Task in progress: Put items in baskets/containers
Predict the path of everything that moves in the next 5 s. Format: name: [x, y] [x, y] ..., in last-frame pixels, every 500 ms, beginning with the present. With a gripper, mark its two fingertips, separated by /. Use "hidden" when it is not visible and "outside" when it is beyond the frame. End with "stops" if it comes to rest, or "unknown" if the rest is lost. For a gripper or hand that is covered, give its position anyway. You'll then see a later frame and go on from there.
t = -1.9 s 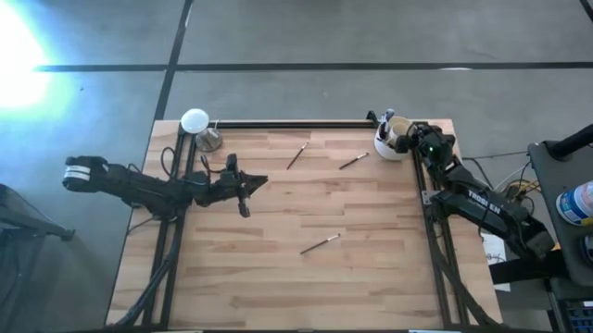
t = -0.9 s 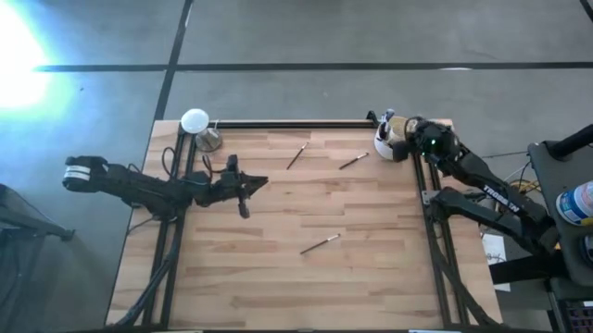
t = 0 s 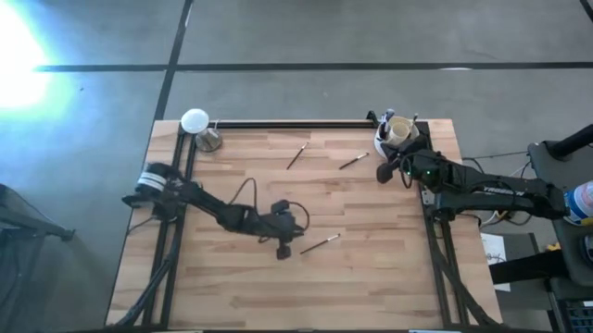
thin black pen with silver tip: [321, 244] [320, 244] [320, 244] [316, 236] [304, 225] [302, 221] [301, 221] [300, 222] [299, 222] [299, 222] [295, 220]
robot's left gripper: [303, 231]/[304, 234] [300, 246]/[301, 253] [301, 249]/[302, 255] [294, 247]/[294, 247] [290, 241]/[290, 241] [292, 231]/[294, 237] [286, 232]/[286, 232] [279, 230]/[279, 230] stops
robot's right gripper: [381, 145]/[382, 145] [381, 145]/[381, 145] [381, 145]/[381, 145] [380, 146]/[380, 146] [378, 145]/[379, 145] [376, 145]/[376, 145] [360, 158]/[360, 158] [334, 196]/[335, 193] [319, 216]/[319, 209] [318, 216]/[317, 215] [315, 213]/[315, 213]

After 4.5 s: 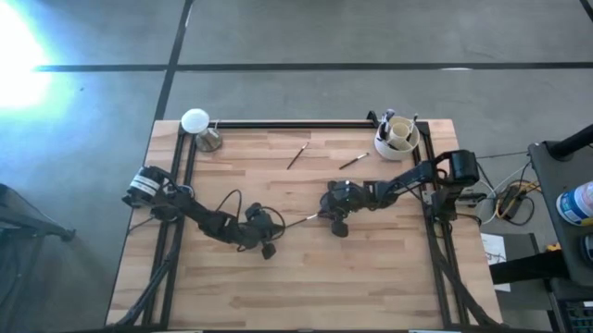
thin black pen with silver tip: [299, 222] [295, 220] [290, 221] [287, 220] [284, 213] [285, 195] [288, 182] [289, 182] [292, 181] [300, 178] [359, 144]
robot's left gripper: [278, 230]/[278, 230] [279, 226]/[281, 231] [284, 223]/[286, 230] [283, 226]/[283, 226] [282, 220]/[282, 221] [289, 199]/[289, 199] [293, 186]/[293, 186] [293, 188]/[293, 188] [293, 189]/[293, 189] stops
robot's right gripper: [318, 216]/[317, 215] [315, 213]/[315, 213] [308, 214]/[308, 214] [308, 215]/[308, 215] [314, 201]/[314, 195] [323, 177]/[324, 171] [325, 178]/[326, 168] [304, 182]/[305, 169] [290, 179]/[290, 170] [294, 174]/[295, 173] [346, 142]/[346, 141]

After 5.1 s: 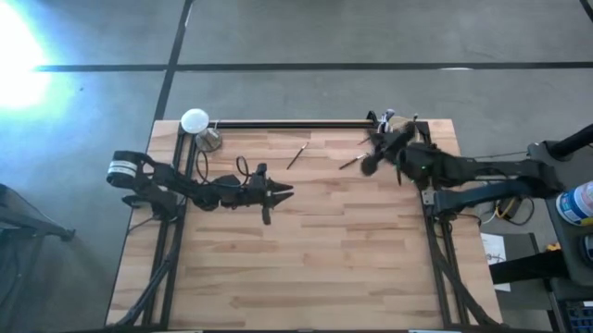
thin black pen with silver tip: [373, 136] hidden [391, 125] [390, 128] [389, 130] stops
robot's left gripper: [293, 188]/[293, 193] [292, 188]/[293, 193] [292, 188]/[293, 193] [292, 188]/[293, 193] [292, 188]/[293, 193] [292, 189]/[293, 194] [292, 189]/[293, 193] [293, 188]/[294, 192] [293, 188]/[294, 193] [292, 173]/[292, 175] [291, 165]/[293, 167]
robot's right gripper: [365, 133]/[366, 133] [408, 114]/[408, 114] [418, 115]/[419, 115] [415, 120]/[416, 120] [413, 125]/[414, 125] [414, 124]/[415, 124] [412, 122]/[419, 122] [413, 120]/[419, 120] [416, 120]/[416, 120] [400, 129]/[400, 129] [372, 138]/[372, 138]

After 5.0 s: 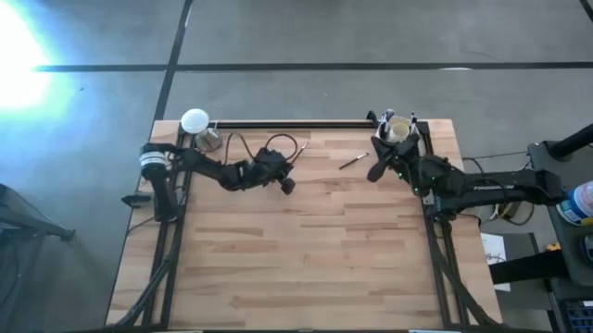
thin dark pen with metallic tip: [297, 156] [297, 157] [296, 159] [293, 166] [293, 172] [293, 163] [298, 165] [303, 166] [304, 167] [311, 164] hidden
robot's left gripper: [291, 165]/[293, 167] [285, 164]/[289, 167] [284, 172]/[284, 172] [279, 179]/[279, 179] [283, 180]/[283, 180] [279, 174]/[279, 174] [284, 174]/[284, 174] [289, 175]/[289, 175] stops
robot's right gripper: [372, 138]/[372, 138] [361, 140]/[361, 139] [358, 140]/[358, 140] [350, 143]/[351, 143] [342, 141]/[342, 141] [332, 149]/[332, 148] [322, 166]/[324, 158] [318, 165]/[320, 154] [308, 163]/[309, 155] [306, 160]/[306, 159] [348, 136]/[349, 135]

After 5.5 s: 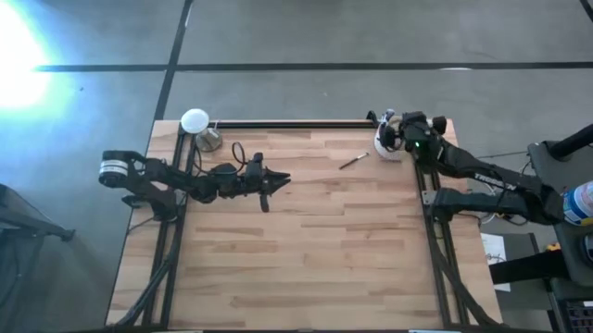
robot's right gripper: [403, 115]/[404, 115] [413, 115]/[414, 115] [415, 118]/[415, 118] [416, 123]/[416, 123] [414, 124]/[420, 124] [416, 124]/[420, 124] [376, 148]/[376, 147] [341, 165]/[343, 161] [349, 166]/[350, 159] [346, 168]/[346, 162] [344, 168]/[344, 168]

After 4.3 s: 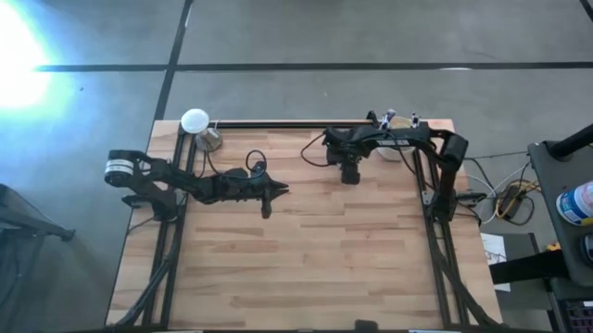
short black pen with silver tip: [354, 161] [353, 164] [344, 178] hidden hidden [298, 220] [298, 220] [299, 219] [300, 216] [300, 215] [302, 212]
robot's left gripper: [288, 187]/[288, 191] [287, 187]/[288, 190] [281, 180]/[282, 183] [273, 176]/[274, 178] [271, 176]/[272, 179] [271, 179]/[272, 182] [280, 197]/[280, 200] [292, 219]/[292, 222] [286, 212]/[286, 217] [290, 215]/[291, 220] [291, 227]/[292, 231]
robot's right gripper: [347, 167]/[347, 160] [345, 168]/[345, 165] [336, 174]/[336, 174] [309, 207]/[309, 207] [294, 218]/[294, 218] [289, 217]/[289, 217] [306, 202]/[306, 202] [324, 196]/[324, 195] stops

